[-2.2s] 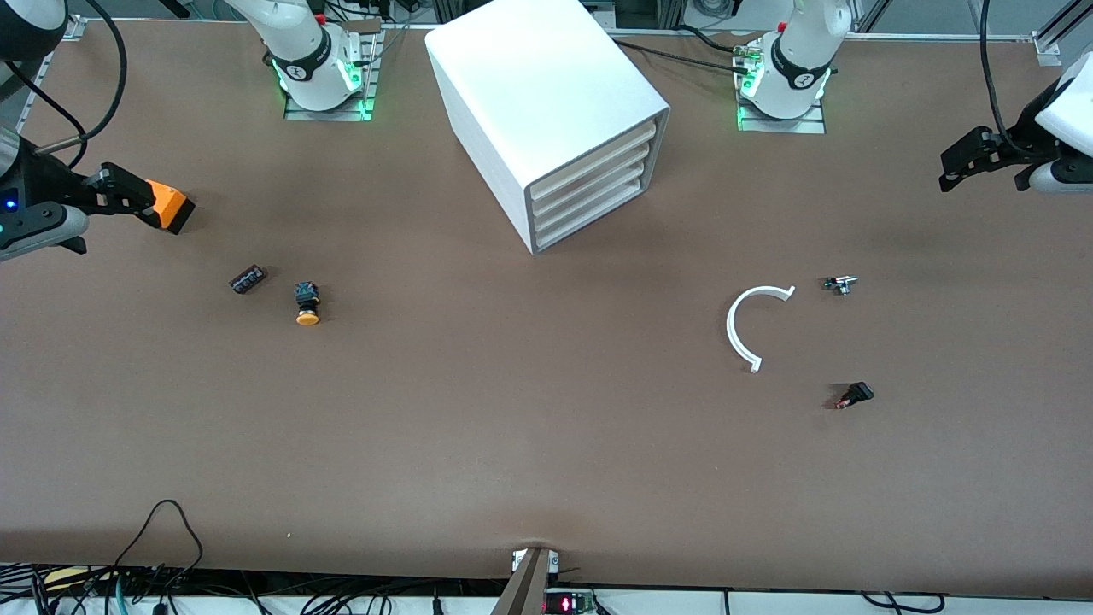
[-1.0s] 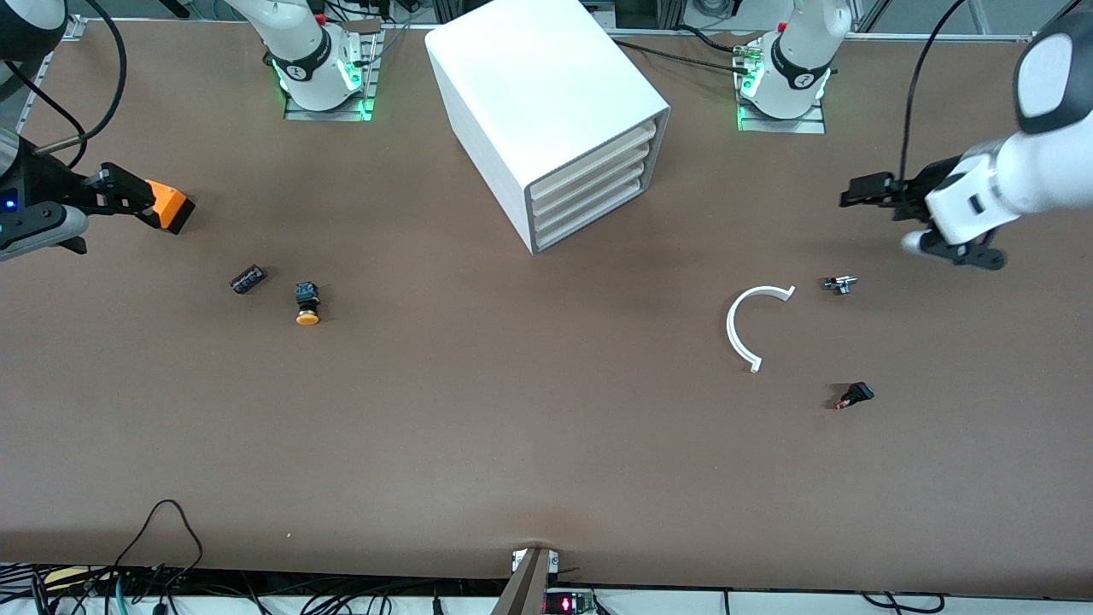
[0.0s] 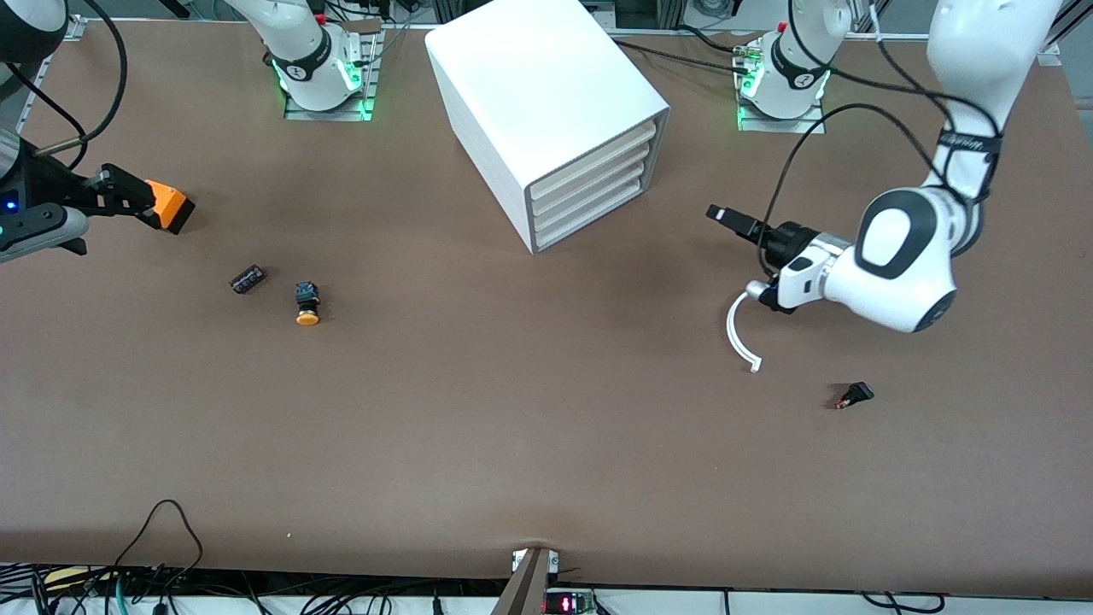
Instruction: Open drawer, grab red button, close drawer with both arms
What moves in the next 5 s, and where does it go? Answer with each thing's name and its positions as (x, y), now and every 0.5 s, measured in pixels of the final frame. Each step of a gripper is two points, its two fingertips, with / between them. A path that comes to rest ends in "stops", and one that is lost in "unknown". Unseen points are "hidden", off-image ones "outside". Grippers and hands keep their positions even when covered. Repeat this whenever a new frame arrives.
white drawer: (570, 145) (570, 145) (570, 145) (570, 145) (570, 145) (571, 146) (578, 156) (595, 179) (606, 193) stops
red push button: hidden hidden hidden hidden hidden hidden (578, 175) (597, 192) (609, 205) stops
robot's left gripper: (708, 210)/(733, 225) (661, 206)/(672, 222) (618, 184)/(620, 195) (601, 173)/(603, 183) (589, 165)/(590, 172) (589, 170)/(590, 174) (592, 176)/(592, 178) (616, 202)/(615, 204) (629, 217)/(629, 219) (651, 229)/(656, 231) (730, 252)/(757, 256)
robot's right gripper: (86, 247)/(155, 224) (86, 248)/(155, 224) (85, 248)/(154, 225) (85, 248)/(154, 225) (85, 248)/(154, 225) (85, 248)/(154, 225) (86, 251)/(155, 228) (86, 260)/(156, 236) (89, 265)/(158, 242) (112, 284)/(177, 259) (223, 257)/(279, 223)

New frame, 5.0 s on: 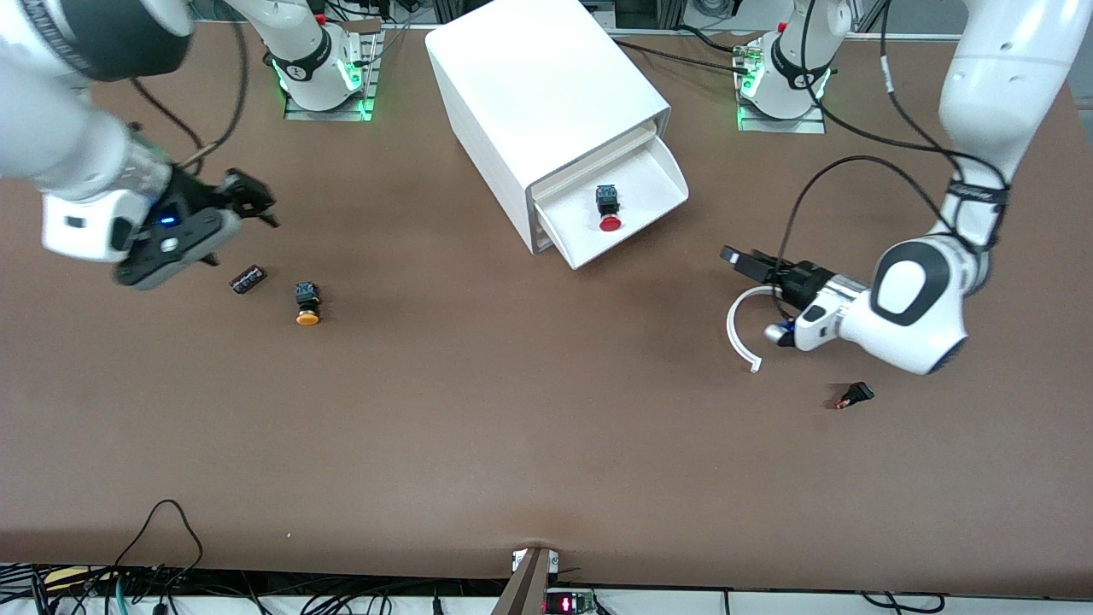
red push button: (608, 207) (608, 207) (608, 207) hidden (608, 207) (608, 207) hidden hidden (277, 323) (262, 325) (240, 327)
robot's left gripper: (725, 251)/(751, 254) (821, 274)/(864, 287) (914, 293)/(970, 305) (931, 285)/(994, 300) (918, 282)/(986, 292) (916, 255)/(982, 260) (909, 223)/(971, 227) (917, 228)/(979, 230) (917, 231)/(980, 233) (818, 236)/(875, 247) (692, 266)/(738, 255)
robot's right gripper: (216, 259)/(272, 224) (403, 249)/(459, 222) (528, 243)/(582, 230) (580, 226)/(630, 218) (591, 223)/(637, 217) (597, 226)/(627, 222) (596, 233)/(613, 231) (560, 251)/(580, 247) (351, 313)/(370, 302) (231, 354)/(246, 342) (208, 362)/(221, 351)

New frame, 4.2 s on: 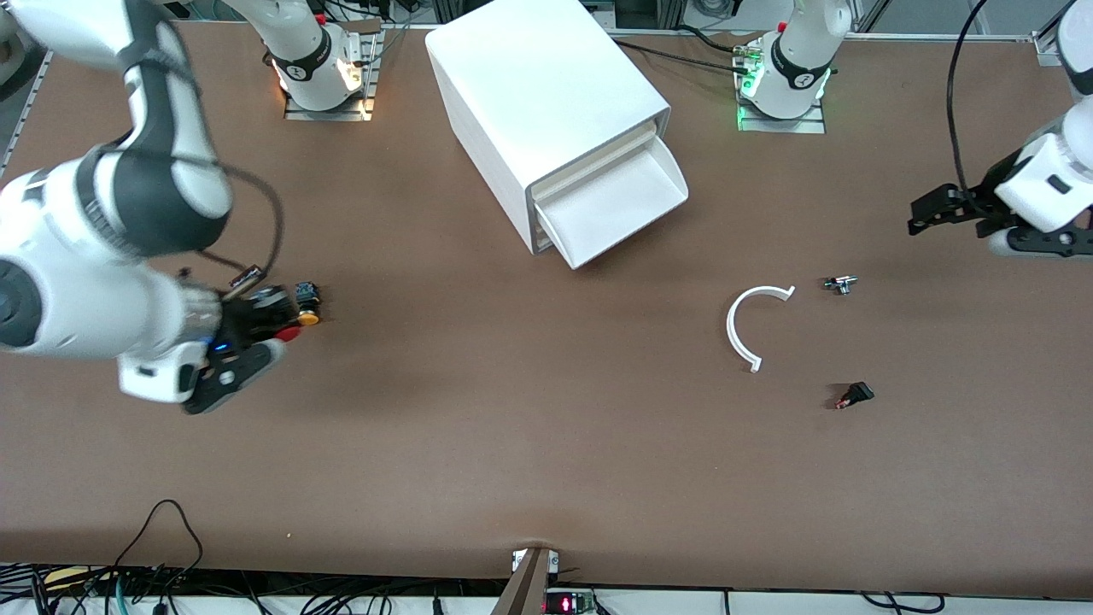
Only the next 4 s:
white drawer: (605, 195) (605, 195) (605, 195) (595, 181) (571, 147) stops
red push button: (277, 323) (254, 326) (232, 328) (219, 330) stops
robot's left gripper: (911, 230)/(974, 233) (758, 248)/(811, 251) (658, 267)/(700, 250) (604, 240)/(642, 217) (577, 214)/(613, 190) (577, 214)/(614, 190) (676, 259)/(722, 243) (815, 254)/(867, 248) (885, 231)/(944, 228)
robot's right gripper: (282, 333)/(299, 322) (217, 363)/(231, 351) (208, 354)/(221, 343) (214, 345)/(230, 331) (211, 357)/(251, 329) (207, 319)/(259, 295) (130, 246)/(193, 220) (112, 248)/(179, 226) (112, 242)/(181, 229)

